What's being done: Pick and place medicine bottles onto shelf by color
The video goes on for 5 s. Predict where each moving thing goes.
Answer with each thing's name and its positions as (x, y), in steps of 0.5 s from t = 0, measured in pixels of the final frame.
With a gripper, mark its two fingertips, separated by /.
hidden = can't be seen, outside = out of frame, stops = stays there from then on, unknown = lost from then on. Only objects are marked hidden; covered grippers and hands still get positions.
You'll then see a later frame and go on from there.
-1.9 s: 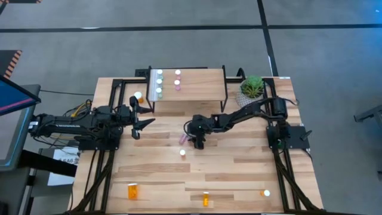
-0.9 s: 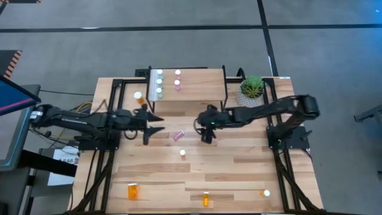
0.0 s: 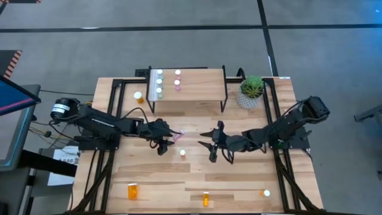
pink pill bottle: (178, 136) (178, 135) (178, 135) (178, 135) (178, 136) (178, 132) (172, 131) (169, 130) (168, 130) (168, 129) (169, 124)
robot's left gripper: (173, 136)/(174, 143) (173, 137)/(174, 143) (172, 136)/(173, 143) (174, 131)/(176, 140) (177, 134)/(179, 140) (177, 133)/(177, 136) (171, 132)/(171, 135) (169, 130)/(169, 134) stops
robot's right gripper: (198, 142)/(200, 135) (195, 138)/(197, 131) (194, 137)/(197, 130) (195, 138)/(197, 131) (195, 139)/(197, 132) (195, 140)/(197, 133) (193, 138)/(194, 130) (177, 133)/(178, 120) (168, 131)/(167, 119) (167, 131)/(167, 120) (167, 128)/(167, 123)

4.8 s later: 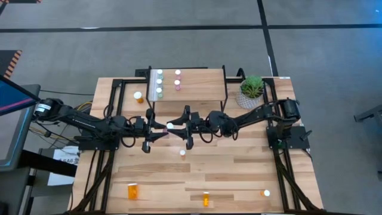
pink pill bottle: (168, 129) (170, 118) (171, 106) (174, 96) (176, 94) (176, 98) (179, 99) (180, 94) stops
robot's left gripper: (169, 128)/(169, 133) (169, 125)/(169, 131) (153, 109)/(156, 118) (147, 108)/(150, 117) (148, 108)/(150, 117) stops
robot's right gripper: (167, 129)/(167, 122) (167, 127)/(167, 122) (166, 111)/(167, 106) (173, 94)/(176, 90) (170, 98)/(173, 94) (171, 99)/(175, 95) (178, 97)/(181, 93) (177, 94)/(180, 89) (176, 94)/(180, 90) (174, 93)/(178, 89) (173, 95)/(177, 91)

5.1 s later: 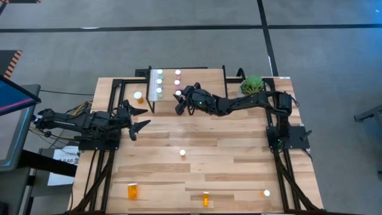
robot's right gripper: (173, 95)/(177, 91) (173, 93)/(177, 89) (172, 89)/(175, 86) (170, 91)/(174, 88) (170, 92)/(174, 87) (169, 92)/(175, 85) (171, 93)/(177, 85) (188, 128)/(193, 119) (185, 157)/(188, 148) (181, 155)/(184, 147) (179, 158)/(182, 149)

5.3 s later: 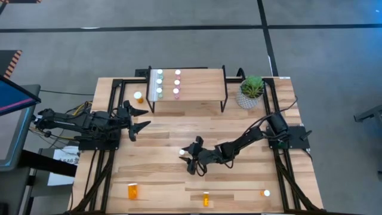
dark orange pill bottle: (183, 154) (185, 133) (187, 113) (192, 85) (193, 75) stops
robot's left gripper: (149, 112)/(151, 121) (149, 112)/(151, 121) (149, 112)/(151, 122) (149, 112)/(151, 122) (149, 113)/(151, 122) (149, 113)/(151, 122) (149, 113)/(151, 122) (150, 114)/(151, 123) (150, 114)/(151, 123) (150, 116)/(150, 126) (166, 141)/(163, 152)
robot's right gripper: (179, 157)/(182, 149) (179, 153)/(181, 149) (185, 112)/(187, 108) (189, 79)/(192, 75) (190, 74)/(193, 71) (191, 74)/(195, 71) (190, 75)/(195, 71) (193, 78)/(199, 73) (207, 116)/(213, 110) (235, 166)/(243, 161) (236, 157)/(244, 151)

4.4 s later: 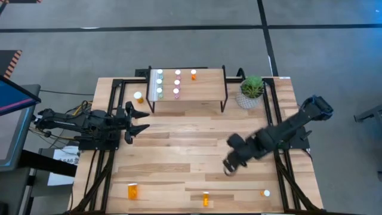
slim amber pill bottle: (206, 199) (206, 199) (206, 199) hidden hidden hidden hidden hidden hidden (193, 172) (187, 160)
robot's left gripper: (150, 115)/(150, 125) (161, 137)/(158, 147) (173, 155)/(170, 166) (169, 162)/(165, 174) (166, 165)/(163, 177) (166, 165)/(162, 177) (166, 165)/(162, 176) (166, 165)/(162, 176) (167, 164)/(163, 175) (170, 163)/(166, 174) (174, 155)/(170, 165)
robot's right gripper: (230, 161)/(237, 155) (238, 157)/(246, 152) (216, 168)/(222, 161) (202, 193)/(209, 187) (197, 203)/(206, 197) (202, 202)/(210, 197) (205, 203)/(213, 199) (205, 203)/(212, 199) (207, 200)/(210, 198) (196, 180)/(199, 176) (186, 157)/(189, 154)

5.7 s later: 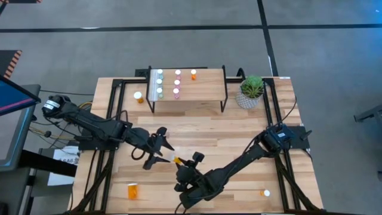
slim amber pill bottle: (177, 160) (175, 160) (174, 160) (173, 155) (176, 140) (181, 122) (185, 105) (186, 93) (191, 91) (193, 87) (193, 85)
robot's left gripper: (174, 151)/(170, 161) (173, 153)/(170, 161) (172, 155)/(171, 160) (172, 152)/(170, 157) (175, 130)/(174, 135) (187, 108)/(187, 113) (185, 101)/(185, 106) (185, 90)/(185, 95) (194, 85)/(194, 90) (194, 82)/(194, 87) (194, 80)/(194, 85)
robot's right gripper: (176, 161)/(179, 157) (175, 162)/(177, 157) (175, 162)/(177, 158) (176, 163)/(180, 156) (200, 154)/(209, 146) (196, 158)/(203, 150) (182, 175)/(183, 164) (197, 156)/(196, 148) (199, 152)/(199, 145) stops

